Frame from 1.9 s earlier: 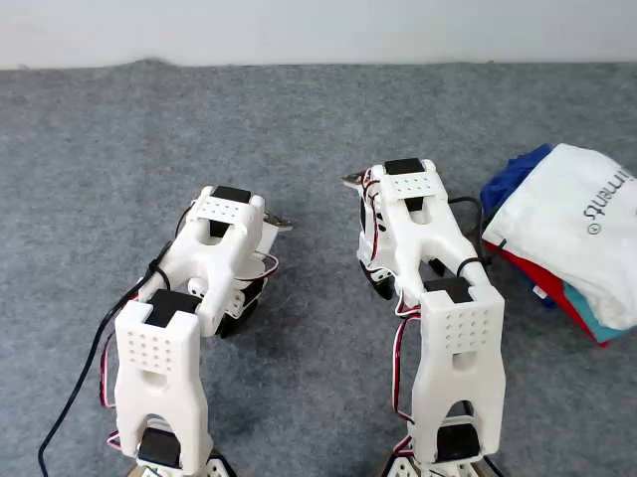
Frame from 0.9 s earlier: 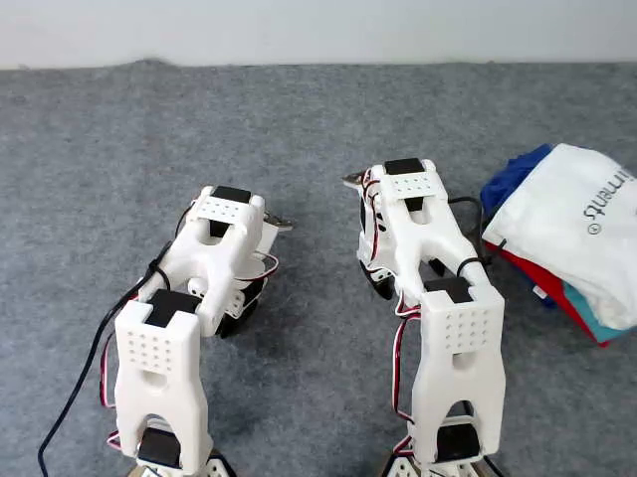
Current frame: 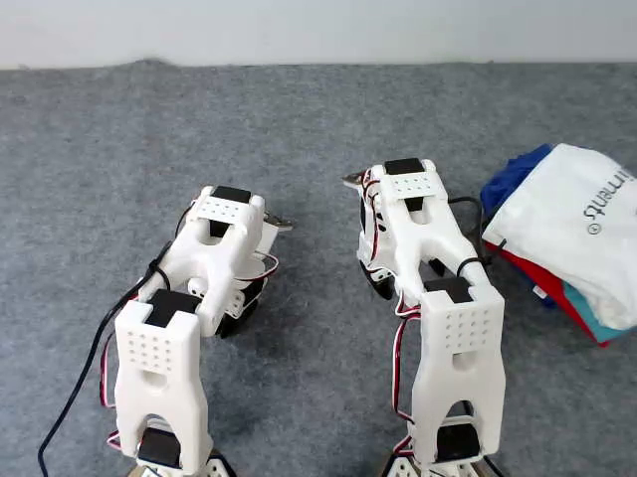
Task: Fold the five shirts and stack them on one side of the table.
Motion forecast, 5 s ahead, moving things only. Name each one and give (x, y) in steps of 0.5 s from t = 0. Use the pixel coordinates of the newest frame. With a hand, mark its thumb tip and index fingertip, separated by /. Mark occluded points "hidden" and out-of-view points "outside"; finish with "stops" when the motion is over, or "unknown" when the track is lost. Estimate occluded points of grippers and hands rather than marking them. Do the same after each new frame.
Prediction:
white printed shirt: (575, 232) (575, 232) (575, 232) (575, 232) (575, 230) (575, 226) (574, 221) (571, 233) (567, 248) (595, 320) (569, 235)
red shirt: (567, 260) (567, 260) (567, 260) (567, 260) (567, 259) (567, 254) (567, 249) (569, 259) (571, 273) (604, 343) (571, 263)
dark blue shirt: (547, 219) (547, 219) (547, 219) (547, 219) (547, 219) (547, 219) (547, 219) (546, 215) (543, 211) (560, 236) (559, 250)
human hand: outside outside outside outside outside outside (620, 267)/(579, 302) (619, 277)/(576, 308) (617, 290)/(571, 316) outside (607, 263)/(587, 296)

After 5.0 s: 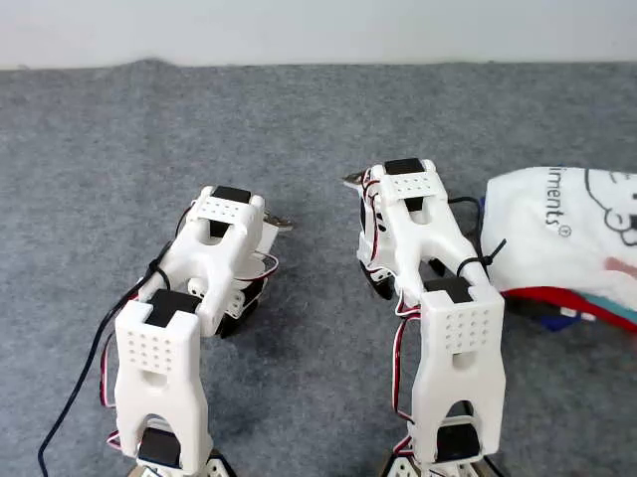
white printed shirt: (569, 235) (595, 383) hidden hidden hidden hidden hidden hidden hidden hidden hidden
dark blue shirt: (559, 250) hidden hidden hidden hidden hidden hidden (20, 280) (294, 139) (343, 94) (319, 48)
black shirt: (559, 270) hidden hidden hidden hidden hidden hidden (3, 159) hidden hidden hidden
human hand: (607, 263)/(587, 296) outside outside outside outside outside outside outside (240, 38)/(229, 5) (336, 14)/(314, 2) outside

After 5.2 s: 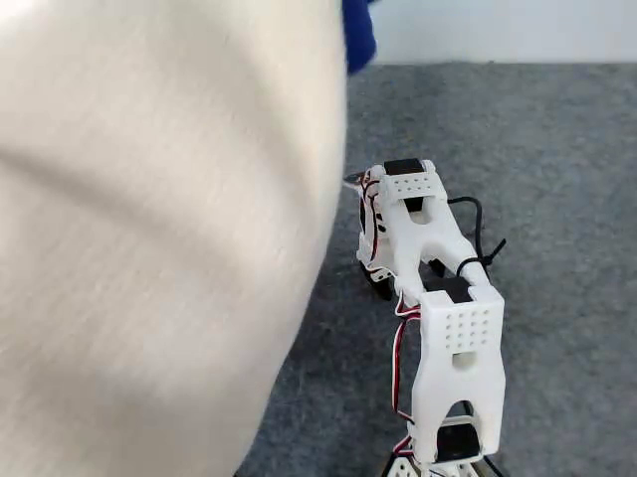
white printed shirt: hidden hidden hidden hidden hidden hidden (285, 153) (268, 161) (255, 166) (247, 168) (240, 169)
teal shirt: hidden hidden hidden hidden hidden hidden (339, 32) (344, 116) (346, 151) (340, 152) (331, 154)
red shirt: hidden hidden hidden (310, 69) (317, 92) (323, 116) (326, 133) (314, 128) (304, 122) (300, 120) (296, 119)
dark blue shirt: (309, 30) (312, 84) (316, 139) (318, 183) (318, 184) (317, 184) (316, 186) (315, 189) (315, 191) (312, 198) (309, 207)
human hand: outside outside outside outside outside outside outside (254, 134)/(234, 109) (265, 126)/(247, 99) (286, 126)/(264, 104) (297, 174)/(279, 149)

